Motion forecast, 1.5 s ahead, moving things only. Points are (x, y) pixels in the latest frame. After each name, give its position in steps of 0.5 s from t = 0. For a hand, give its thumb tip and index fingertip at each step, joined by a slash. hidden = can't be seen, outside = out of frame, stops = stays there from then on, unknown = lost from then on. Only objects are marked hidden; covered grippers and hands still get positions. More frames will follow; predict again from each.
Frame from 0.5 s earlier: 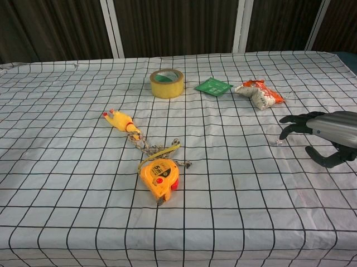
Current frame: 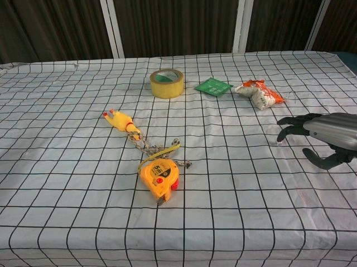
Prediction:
robot hand: (304, 150)/(278, 141) (310, 152)/(283, 142) (340, 140)/(310, 126) outside

